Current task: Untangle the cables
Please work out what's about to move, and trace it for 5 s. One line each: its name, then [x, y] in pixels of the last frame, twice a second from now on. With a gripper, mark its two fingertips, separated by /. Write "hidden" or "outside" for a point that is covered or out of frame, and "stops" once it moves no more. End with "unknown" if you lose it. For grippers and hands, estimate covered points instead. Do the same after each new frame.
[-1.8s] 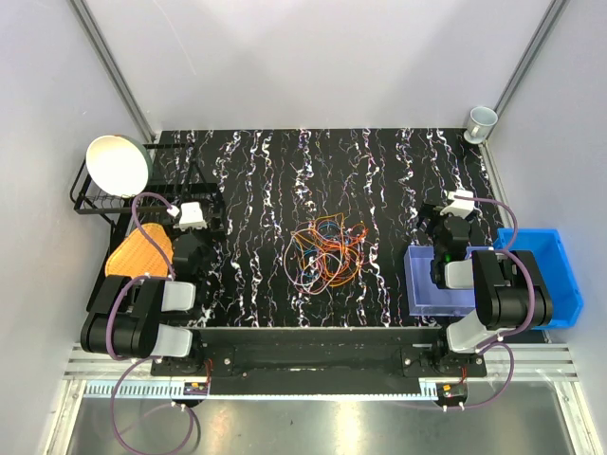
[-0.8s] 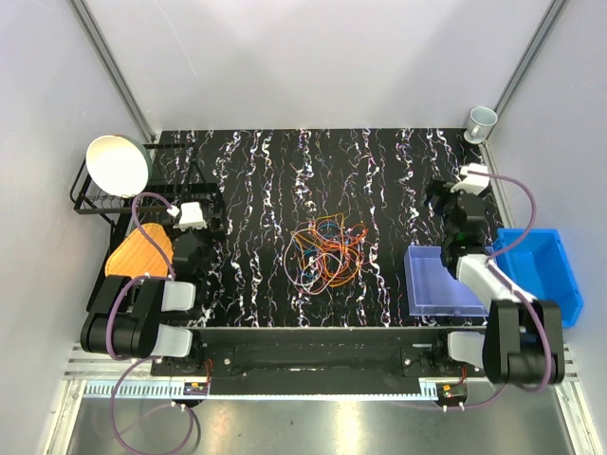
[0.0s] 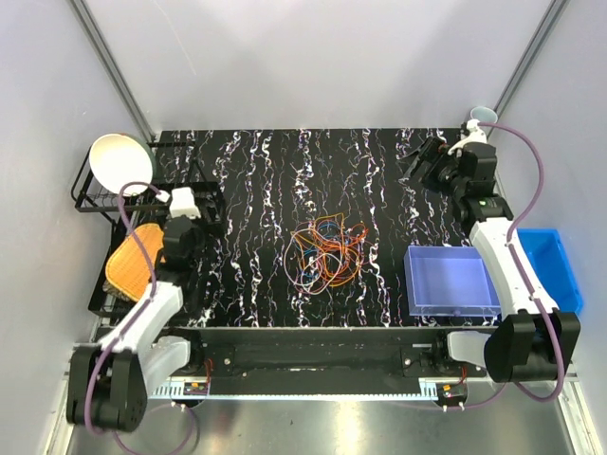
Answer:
thin pink cable: [329, 252] [329, 252] [329, 252] [329, 252] [329, 252] [329, 252] [329, 252] [329, 252] [329, 252] [331, 250] [343, 228]
left gripper: [202, 205]/[221, 209] [202, 213]/[219, 229] [218, 234]/[234, 252] [261, 243]/[267, 266] [284, 243]/[286, 267] [295, 245]/[296, 269] [305, 248]/[305, 273] [318, 255]/[316, 279] [323, 257]/[321, 280] [327, 258]/[325, 279] [328, 261]/[326, 278]
right gripper: [402, 177]/[410, 155] [403, 180]/[410, 157] [402, 182]/[410, 160] [390, 195]/[386, 181] [377, 208]/[366, 196] [371, 220]/[365, 208] [368, 231]/[367, 219] [372, 246]/[373, 234] [374, 249]/[375, 241] [373, 242]/[374, 238] [363, 170]/[362, 166]

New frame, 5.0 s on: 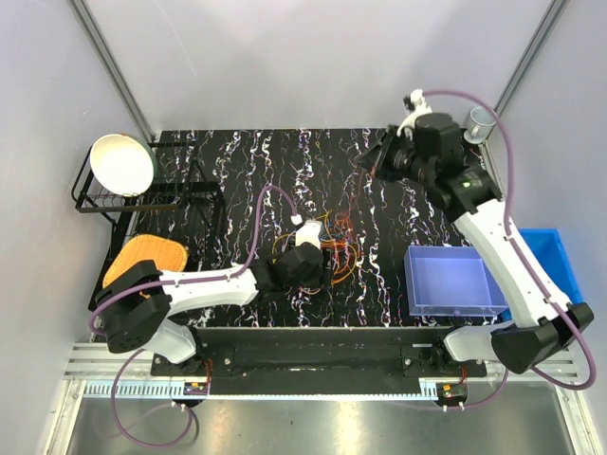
thin pink cable: [343, 222] [344, 165] [346, 171] [346, 174] [348, 174] [349, 175] [352, 174] [350, 157] [336, 143] [324, 179] [317, 215]
orange cable: [332, 247] [318, 243] [321, 245] stops
yellow cable: [318, 250] [298, 237] [306, 245] [309, 252] [309, 254] [309, 254] [309, 254] [306, 255] [299, 254] stops
left gripper: [328, 261]/[326, 278] [327, 259]/[325, 276] [323, 263]/[314, 284] [323, 245]/[327, 267] [331, 215]/[351, 235] [341, 203]/[354, 215] [341, 201]/[344, 202] [322, 162]/[326, 164] [302, 107]/[306, 109] [304, 154]/[308, 157] [309, 193]/[312, 196]
right gripper: [359, 162]/[358, 158] [360, 92]/[359, 88] [351, 116]/[350, 113] [347, 129]/[346, 127] [350, 131]/[349, 127] [354, 134]/[353, 130] [364, 136]/[363, 133] [382, 134]/[381, 130] [384, 148]/[381, 143] [361, 195]/[352, 187] [349, 222]/[342, 208]

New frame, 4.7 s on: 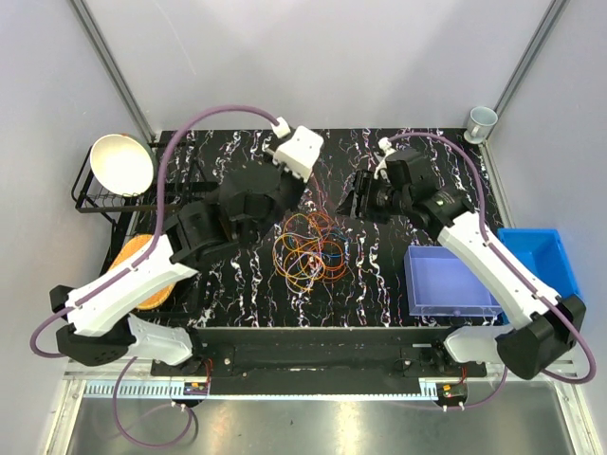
thin pink cable: [319, 196] [316, 233] [314, 270] [321, 276] [328, 280] [327, 290] [325, 287] [326, 291] [325, 304] [328, 309] [333, 309]
left gripper: [305, 177]/[309, 180] [312, 208]/[315, 211] [318, 238]/[320, 242] [326, 249]/[327, 253] [331, 252]/[332, 256] [331, 252]/[332, 256] [330, 252]/[331, 256] [328, 253]/[330, 259] [321, 252]/[328, 268] [319, 258]/[316, 283] [324, 274]/[313, 304]
right gripper: [350, 218]/[338, 209] [348, 225]/[345, 208] [347, 232]/[353, 208] [340, 239]/[344, 220] [333, 246]/[333, 234] [328, 250]/[329, 243] [329, 249]/[329, 243] [329, 247]/[329, 244] [333, 235]/[333, 232] [347, 221]/[347, 218] [357, 219]/[357, 216]

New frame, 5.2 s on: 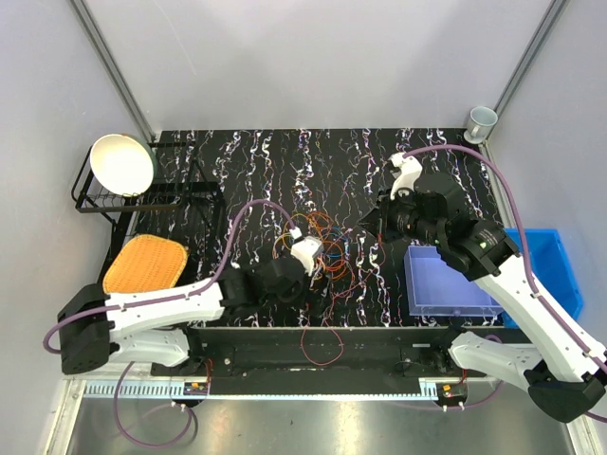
thin pink cable: [336, 307] [339, 301] [342, 298] [378, 269] [410, 258] hidden [451, 250] hidden hidden [440, 282] [441, 280]
left gripper: [328, 282]/[319, 314] [341, 290]/[334, 314] [353, 300]/[349, 309] [382, 270]/[380, 274] [417, 251]/[414, 254] [443, 264]/[440, 267] [455, 272]/[452, 275] [466, 272]/[453, 284] [450, 267]/[426, 297] [403, 260]/[387, 289] [369, 258]/[356, 287]
right gripper: [358, 225]/[358, 222] [362, 225]/[362, 222] [365, 225]/[365, 222] [397, 192]/[397, 189] [446, 170]/[446, 166] [472, 195]/[472, 191] [464, 217]/[464, 214] [450, 223]/[450, 219] [451, 215]/[451, 210] [427, 224]/[426, 218] [428, 236]/[425, 229]

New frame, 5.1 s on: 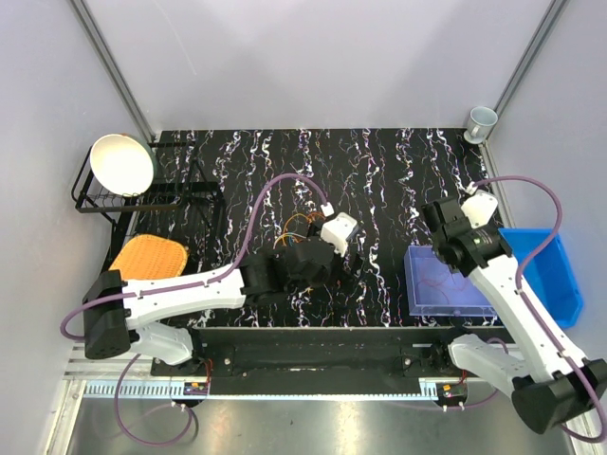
orange cable: [322, 246] [322, 246] [322, 246] [322, 246] [322, 246] [322, 246] [322, 246] [322, 246] [323, 249] [323, 200] [308, 255]
yellow cable: [299, 254] [299, 254] [299, 254] [299, 254] [299, 254] [299, 254] [299, 254] [299, 254] [299, 254] [292, 248] [289, 246]
left gripper: [360, 258]/[348, 287] [351, 256]/[338, 283] [346, 251]/[335, 278] [346, 247]/[335, 273] [343, 252]/[334, 274] [339, 235]/[337, 255] [340, 225]/[339, 243] [339, 218]/[337, 228] [338, 214]/[336, 219] [314, 164]/[315, 167] [302, 235]/[305, 236]
right gripper: [432, 240]/[429, 233] [439, 245]/[434, 233] [439, 247]/[429, 234] [424, 226]/[437, 204] [415, 224]/[429, 198] [378, 232]/[393, 207] [359, 236]/[376, 208] [358, 236]/[375, 209] [359, 236]/[375, 209] [362, 229]/[378, 205] [362, 226]/[379, 206]

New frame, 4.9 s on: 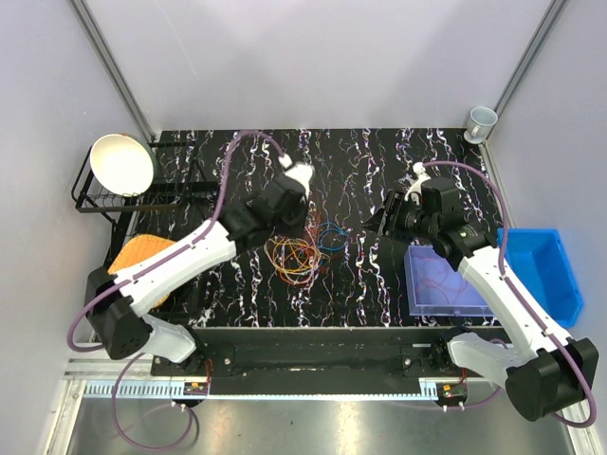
orange cable: [305, 252] [321, 268] [329, 276] [330, 277] [331, 279] [337, 269] [351, 230] [369, 209] [415, 189] [470, 203] [491, 227]
left gripper: [298, 233]/[302, 234] [320, 245]/[321, 248] [332, 250]/[332, 254] [334, 250]/[333, 254] [335, 250]/[334, 254] [336, 245]/[335, 253] [341, 252]/[324, 268] [337, 253]/[316, 275] [297, 254]/[290, 281] [256, 264]/[255, 292] [253, 270]/[251, 299]
right gripper: [363, 226]/[380, 204] [357, 231]/[371, 218] [352, 237]/[362, 229] [348, 244]/[353, 238] [343, 251]/[344, 247] [349, 229]/[349, 225] [360, 191]/[360, 188] [384, 160]/[384, 157] [435, 135]/[436, 131] [486, 143]/[487, 139] [492, 188]/[493, 183]

